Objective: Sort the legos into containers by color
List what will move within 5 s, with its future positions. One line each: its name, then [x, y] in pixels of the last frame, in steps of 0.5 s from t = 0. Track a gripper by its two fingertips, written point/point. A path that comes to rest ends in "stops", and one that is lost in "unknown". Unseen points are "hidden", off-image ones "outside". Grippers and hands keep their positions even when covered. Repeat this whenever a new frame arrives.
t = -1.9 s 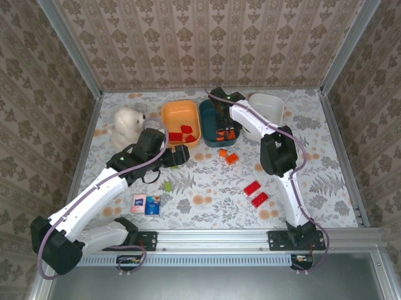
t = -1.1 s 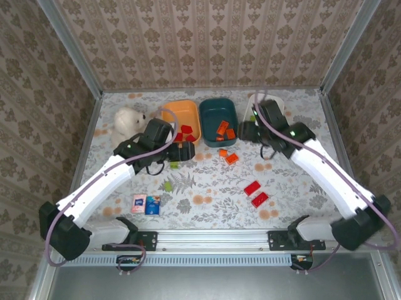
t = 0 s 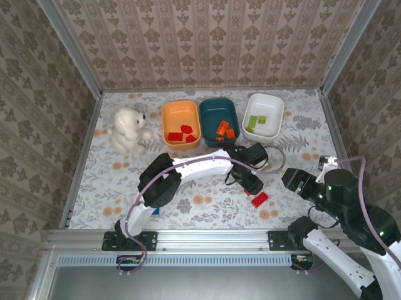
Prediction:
red lego brick: [252, 187] [252, 187] [252, 189] [249, 185] [219, 158] [182, 126] [174, 124] stops
robot's left gripper: [244, 180]/[255, 190] [245, 182]/[255, 192] [244, 184]/[253, 193] [245, 184]/[249, 188] [209, 132]/[215, 134] [175, 118]/[181, 118] [171, 125]/[177, 125] [167, 117]/[180, 115] [135, 155]/[152, 147] [120, 192]/[140, 181] [119, 197]/[138, 187]
robot's right gripper: [284, 171]/[299, 178] [282, 173]/[296, 179] [281, 173]/[295, 179] [278, 171]/[292, 178] [261, 160]/[275, 167] [228, 147]/[242, 153] [220, 137]/[234, 143] [210, 141]/[225, 143] [175, 165]/[191, 163] [167, 165]/[183, 164] [172, 165]/[179, 165]

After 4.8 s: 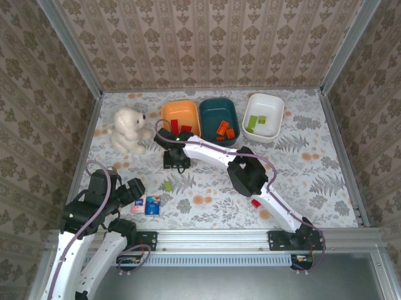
green lego brick: [174, 164] hidden hidden [263, 127] [263, 128] [263, 129] [263, 129] [263, 129] [263, 129] [263, 129] hidden
red lego brick: [259, 199] [259, 199] [259, 199] [259, 199] [259, 199] [259, 199] hidden [259, 201] hidden hidden [187, 118]
robot's left gripper: [119, 196]/[139, 185] [122, 196]/[141, 186] [159, 176]/[178, 172] [179, 161]/[198, 159] [178, 163]/[198, 162] [190, 160]/[210, 163] [244, 187]/[259, 203] [253, 192]/[265, 206] [253, 190]/[257, 195] [196, 121]/[202, 121] [186, 119]/[191, 118]
robot's right gripper: [170, 166]/[181, 166] [173, 164]/[179, 164] [246, 118]/[253, 120] [263, 125]/[269, 127] [259, 125]/[269, 129] [260, 108]/[274, 113] [272, 134]/[290, 141] [278, 141]/[294, 149] [275, 140]/[291, 148] [253, 131]/[269, 140] [223, 130]/[239, 138]

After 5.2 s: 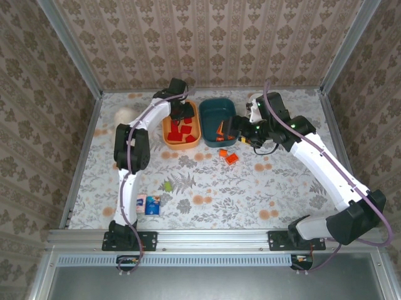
green lego brick: [168, 186] [168, 186] [168, 186] hidden hidden hidden hidden hidden hidden [271, 124] [271, 122]
robot's left gripper: [185, 117]/[190, 116] [187, 121]/[194, 118] [178, 116]/[188, 112] [136, 150]/[148, 142] [117, 182]/[130, 174] [115, 187]/[128, 179] [140, 176]/[152, 170] [187, 153]/[200, 151] [201, 148]/[214, 146] [203, 151]/[216, 151] [207, 157]/[223, 157]
robot's right gripper: [223, 131]/[239, 139] [220, 132]/[236, 140] [204, 147]/[222, 146] [170, 186]/[185, 177] [163, 192]/[176, 186] [167, 188]/[172, 186] [195, 149]/[201, 149] [262, 119]/[267, 120] [267, 124]/[271, 125] [265, 122]/[276, 125] [255, 112]/[269, 116]

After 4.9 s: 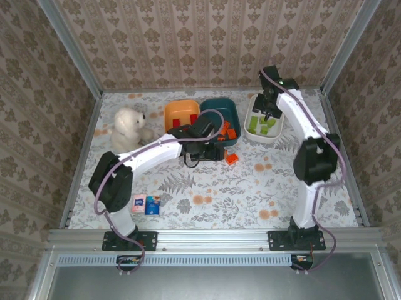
small orange lego brick: [223, 152] hidden hidden hidden hidden hidden hidden hidden [211, 132] stops
medium orange lego brick: [232, 159] [232, 159] [232, 162] [233, 165] [234, 168] [234, 168] [234, 168] [234, 168] [234, 168] hidden [234, 168]
robot's left gripper: [205, 157]/[220, 157] [215, 154]/[230, 155] [217, 153]/[229, 155] [219, 153]/[228, 154] [220, 153]/[226, 154] [215, 127]/[221, 128] [208, 122]/[214, 122] [210, 127]/[216, 126] [208, 127]/[218, 126] [184, 131]/[200, 127] [161, 163]/[175, 158]
robot's right gripper: [259, 111]/[272, 114] [257, 147]/[271, 152] [257, 148]/[271, 153] [257, 149]/[271, 154] [257, 149]/[270, 154] [255, 149]/[269, 154] [254, 150]/[267, 155] [252, 151]/[265, 156] [245, 152]/[259, 155] [227, 175]/[246, 174] [227, 172]/[239, 171]

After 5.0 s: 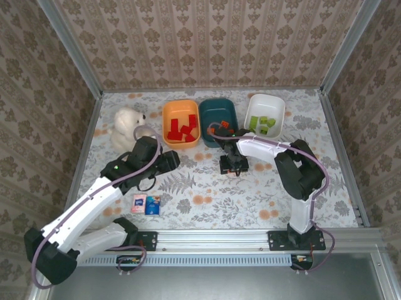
medium orange lego brick: [234, 168] [243, 178] [247, 183] [247, 183] [247, 183] [247, 183] hidden hidden [211, 119] stops
robot's left gripper: [161, 163]/[175, 158] [161, 161]/[175, 156] [165, 157]/[179, 152] [168, 160]/[182, 155] [170, 160]/[184, 156] [171, 160]/[185, 156] [168, 150]/[182, 144] [165, 145]/[178, 138] [164, 145]/[178, 138] [152, 149]/[171, 140] [112, 164]/[137, 157]
robot's right gripper: [227, 172]/[239, 171] [224, 155]/[231, 154] [227, 157]/[244, 156] [243, 184]/[266, 187] [241, 184]/[257, 186] [238, 174]/[247, 175] [208, 123]/[217, 124] [208, 115]/[216, 116] [206, 118]/[219, 120] [222, 100]/[246, 104] [279, 154]/[303, 157]

